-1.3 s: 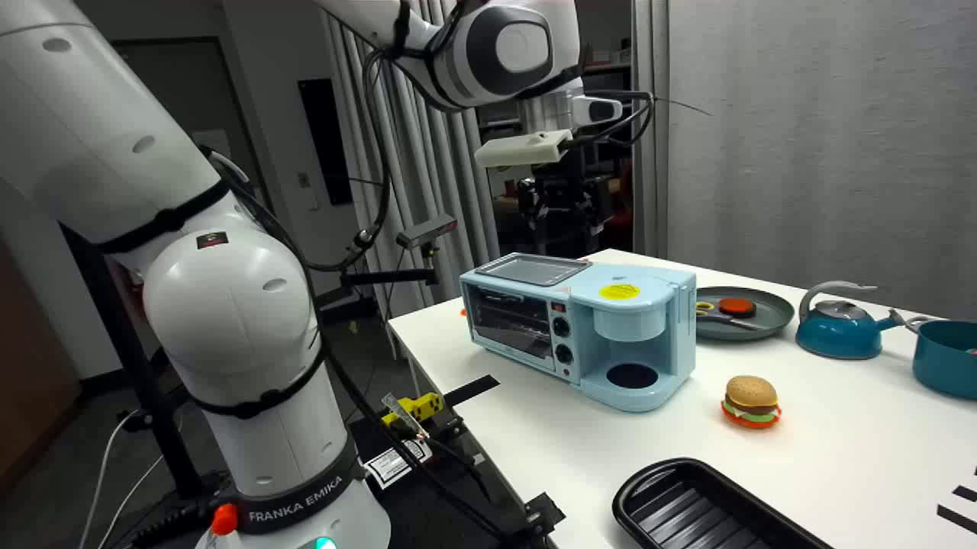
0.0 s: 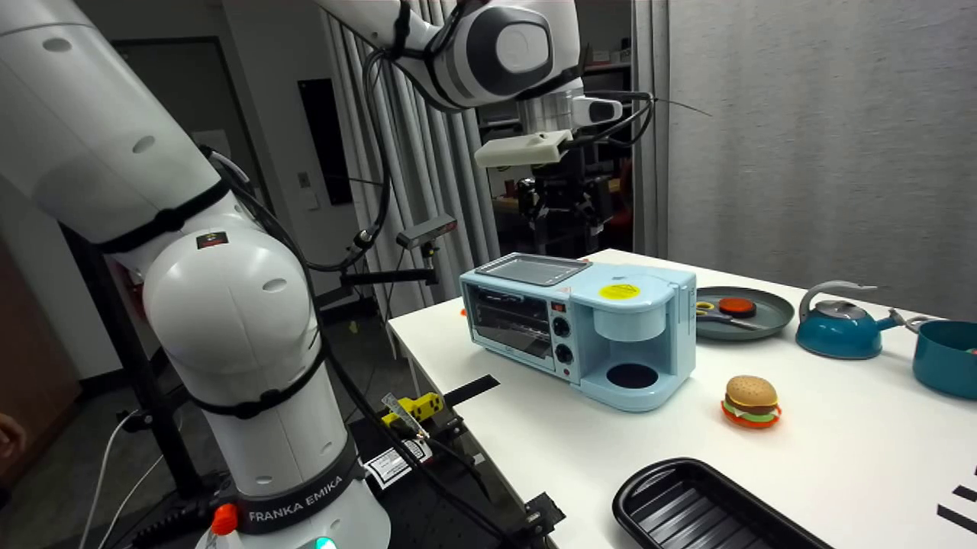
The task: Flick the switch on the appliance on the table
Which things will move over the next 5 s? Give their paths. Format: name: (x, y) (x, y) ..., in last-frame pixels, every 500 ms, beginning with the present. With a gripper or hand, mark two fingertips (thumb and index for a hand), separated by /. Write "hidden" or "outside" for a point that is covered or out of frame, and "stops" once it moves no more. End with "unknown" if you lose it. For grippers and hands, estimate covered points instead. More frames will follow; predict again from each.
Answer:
human hand: (11, 444)/(18, 453) (19, 446)/(28, 456) (28, 448)/(38, 459) (34, 450)/(44, 462) (27, 450)/(37, 462) stops
gripper: (592, 247)/(546, 243) (597, 262)/(551, 255) (594, 293)/(549, 282) (576, 304)/(534, 290) (555, 316)/(521, 304) (547, 321)/(536, 317) (548, 324)/(548, 324) (556, 322)/(555, 322) stops

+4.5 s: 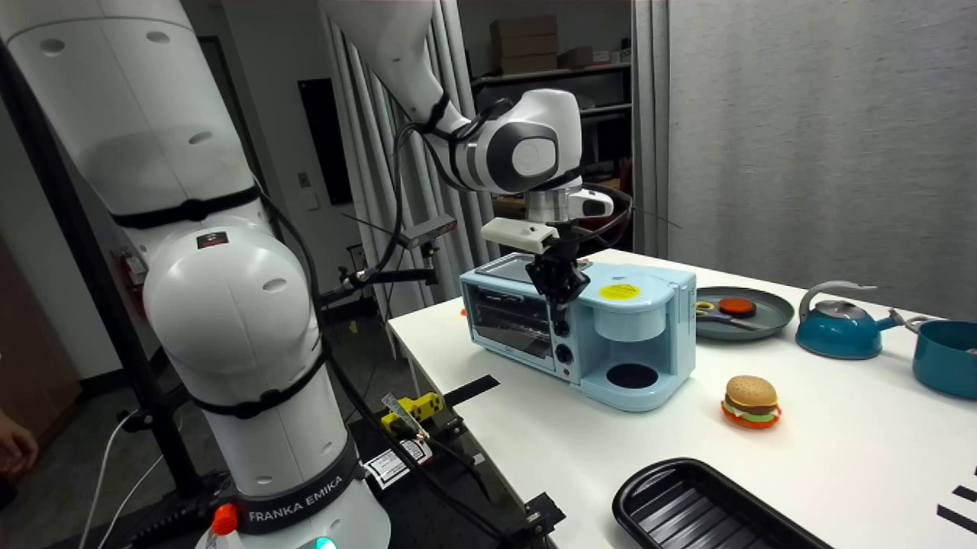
human hand: (18, 453)/(27, 465) (21, 452)/(30, 464) (24, 452)/(33, 464) (26, 450)/(36, 462) (31, 450)/(40, 462) (34, 450)/(44, 462) (25, 452)/(34, 464) (15, 454)/(23, 467) (6, 457)/(13, 469) (2, 457)/(8, 470) outside
gripper: (558, 318)/(558, 318) (554, 317)/(553, 317) (555, 318)/(555, 317) (556, 317)/(556, 317) (561, 316)/(560, 316) (570, 314)/(569, 314) (572, 308)/(572, 308) (567, 290)/(567, 289) (555, 275)/(555, 275) (547, 260)/(534, 258) (518, 230)/(486, 229)

